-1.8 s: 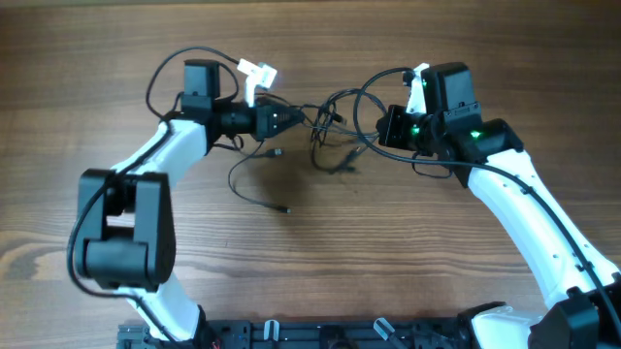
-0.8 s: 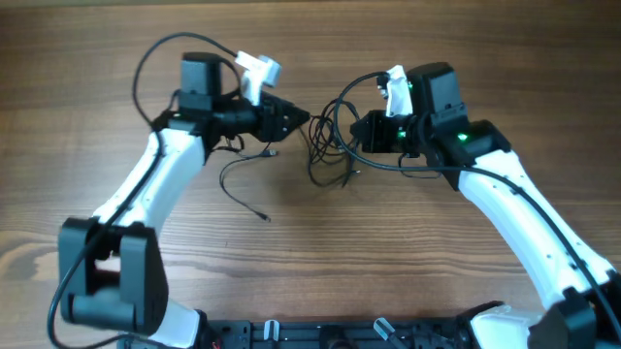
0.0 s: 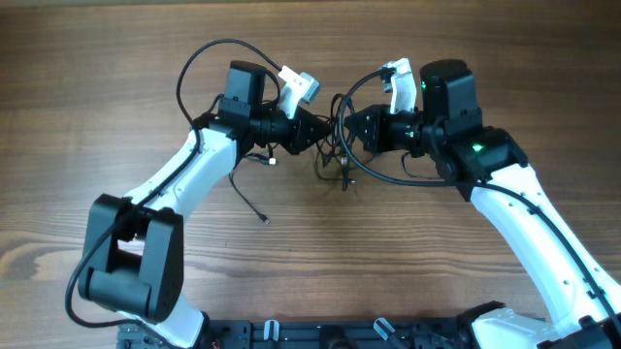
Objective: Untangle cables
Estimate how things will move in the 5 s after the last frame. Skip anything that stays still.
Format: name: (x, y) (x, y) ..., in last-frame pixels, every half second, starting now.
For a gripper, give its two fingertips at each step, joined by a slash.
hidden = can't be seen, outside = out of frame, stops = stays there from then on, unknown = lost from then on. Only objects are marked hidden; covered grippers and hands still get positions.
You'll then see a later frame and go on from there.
thin black USB cable: (337, 143) (336, 142) (329, 135) (327, 139) (326, 142) (325, 142) (325, 142) (325, 141) (316, 138) (270, 123) (255, 113)
black cable with USB-A plug: (310, 143) (306, 140) (292, 132) (289, 136) (292, 140) (297, 141) (301, 142) (303, 142) (291, 139) (232, 127) (213, 121)
black cable with small plug: (287, 160) (283, 153) (277, 134) (276, 140) (278, 146) (280, 149) (281, 150) (282, 151) (271, 150) (218, 137) (199, 131)
robot's left gripper: (328, 127)/(331, 130) (315, 124)/(316, 124) (300, 113)/(300, 113) (248, 89)/(249, 90) (267, 107)/(278, 112) (286, 113)/(299, 118) (299, 112)/(311, 117) (300, 120)/(310, 124) (307, 125)/(307, 125) (260, 107)/(260, 107) (173, 106)/(173, 106)
robot's right gripper: (347, 121)/(347, 121) (362, 128)/(363, 128) (369, 132)/(370, 132) (375, 131)/(376, 131) (360, 129)/(361, 129) (357, 124)/(358, 124) (350, 128)/(350, 128) (348, 124)/(348, 124) (349, 124)/(349, 124) (355, 127)/(356, 127) (399, 114)/(400, 114)

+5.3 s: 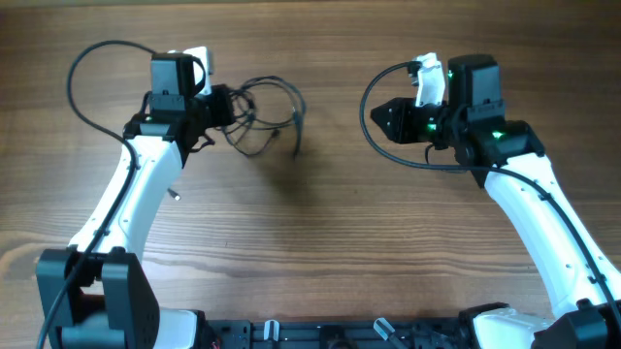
thin black USB cable: (273, 111) (308, 106) (317, 105) (315, 103) (319, 96) (322, 89) (321, 89) (320, 89) (321, 83) (322, 84) (372, 90)
black cable with USB-A plug: (237, 122) (272, 112) (281, 111) (282, 110) (284, 109) (285, 109) (285, 109) (285, 108) (284, 107) (286, 109) (318, 82)
black cable with small plug: (219, 133) (258, 118) (272, 112) (274, 112) (275, 110) (276, 109) (276, 106) (277, 104) (277, 96) (276, 82) (281, 68)
robot's left gripper: (226, 98)/(227, 97) (300, 80)/(300, 80) (311, 75)/(311, 75) (314, 77)/(314, 77) (315, 78)/(315, 78) (316, 76)/(316, 76) (316, 77)/(316, 77) (319, 70)/(319, 70) (298, 55)/(298, 56) (219, 34)/(219, 34) (184, 34)/(184, 34)
robot's right gripper: (372, 114)/(381, 114) (349, 121)/(361, 118) (324, 116)/(332, 113) (309, 114)/(316, 112) (314, 100)/(324, 97) (330, 90)/(342, 90) (321, 84)/(334, 83) (311, 84)/(323, 84) (318, 85)/(318, 85) (358, 84)/(358, 84) (420, 95)/(420, 95)

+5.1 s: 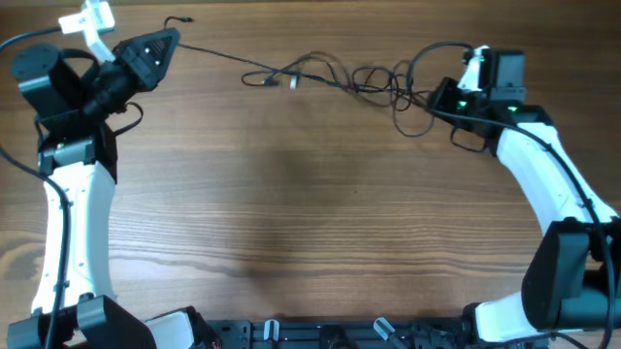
thin black USB cable: (384, 89) (424, 110) (463, 131) (437, 138) (407, 141) (404, 142) (439, 131) (457, 120) (451, 113) stops
black cable with USB-A plug: (325, 76) (329, 96) (334, 117) (302, 139) (273, 160) (267, 173) (277, 177) (284, 179) stops
black cable with small plug: (283, 66) (280, 79) (277, 92) (262, 120) (258, 153) (270, 173) (277, 177) (283, 179) stops
robot's left gripper: (175, 33)/(175, 33) (139, 36)/(139, 36) (119, 35)/(119, 35) (88, 49)/(88, 49) (201, 49)/(205, 47) (246, 74)/(260, 72) (250, 81)/(265, 79) (302, 116)/(322, 120) (322, 143)/(337, 146) (316, 150)/(332, 156) (310, 152)/(324, 159)
robot's right gripper: (434, 97)/(434, 97) (510, 110)/(510, 111) (573, 130)/(574, 130) (581, 130)/(581, 131) (467, 104)/(467, 104) (476, 94)/(476, 94) (566, 57)/(566, 57) (542, 37)/(542, 37) (542, 23)/(543, 23) (540, 24)/(541, 24) (537, 28)/(538, 28)

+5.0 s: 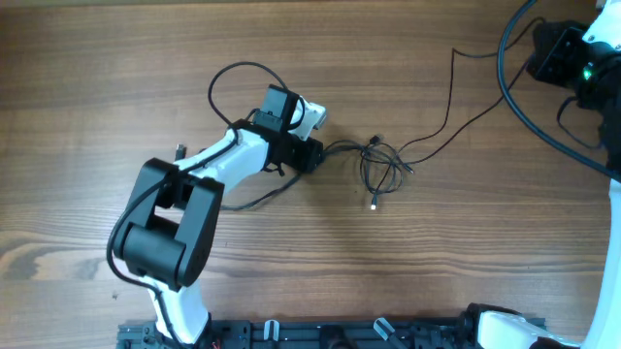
thin black USB cable: (451, 112) (448, 111) (398, 78) (396, 137) (402, 142) (396, 145) (390, 147) (388, 148) (388, 148) (359, 153) (357, 155)
black cable with USB-A plug: (286, 177) (286, 174) (241, 122) (235, 131) (252, 140) stops
black cable with small plug: (284, 177) (284, 174) (238, 123) (235, 132) (254, 134) (253, 138) (253, 143) stops
robot's left gripper: (310, 152)/(324, 159) (317, 143)/(317, 143) (187, 53)/(187, 53) (236, 53)/(236, 53) (266, 45)/(266, 45) (257, 31)/(257, 31) (226, 31)/(230, 32) (236, 56)/(243, 57) (236, 68)/(242, 69) (238, 71)/(243, 72) (245, 72)/(250, 73)
robot's right gripper: (537, 28)/(538, 28) (535, 33)/(536, 33) (525, 65)/(525, 65) (464, 65)/(481, 68) (423, 69)/(447, 71) (378, 95)/(408, 97) (405, 90)/(444, 100) (411, 87)/(451, 100) (392, 87)/(430, 102) (347, 95)/(385, 108) (340, 109)/(380, 118)

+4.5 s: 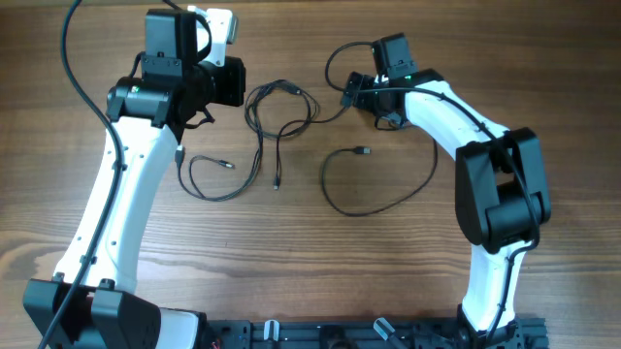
thin black USB cable: (359, 153) (357, 155) (354, 157) (352, 156) (351, 157) (349, 159) (344, 167) (345, 179) (367, 172) (418, 153) (481, 156)
robot's left gripper: (238, 71)/(243, 72) (245, 72)/(250, 73) (249, 73)/(254, 74) (251, 75)/(256, 76) (252, 77)/(258, 78) (246, 76)/(251, 77) (246, 76)/(252, 77) (246, 75)/(252, 76) (247, 79)/(253, 80) stops
robot's right gripper: (347, 95)/(385, 108) (340, 109)/(380, 118) (340, 112)/(380, 117) (330, 101)/(369, 107) (333, 108)/(374, 112) (341, 111)/(382, 117) (367, 117)/(367, 117) (377, 129)/(378, 129) (416, 98)/(417, 98) (428, 83)/(429, 83) (553, 28)/(554, 29)

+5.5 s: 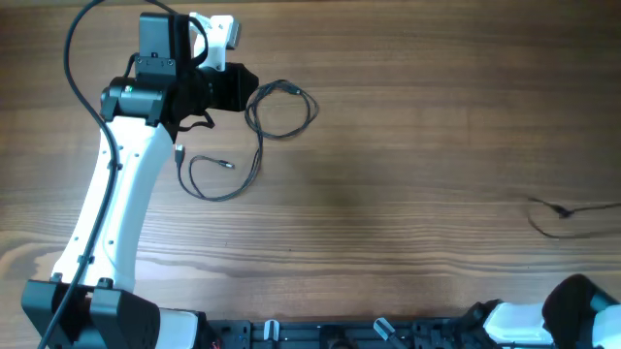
thin black USB cable: (572, 219) (590, 237) (588, 239) (588, 238) (575, 238) (557, 237) (550, 236) (553, 236) (555, 235) (553, 234) (549, 231)
robot's left gripper: (251, 80)/(256, 81) (254, 79)/(260, 80) (254, 73)/(260, 74) (254, 71)/(260, 72) (256, 70)/(263, 70) (258, 70)/(264, 70) (258, 70)/(265, 70) (258, 69)/(265, 69) (258, 69)/(265, 69) (263, 70)/(269, 70) (269, 71)/(274, 72)

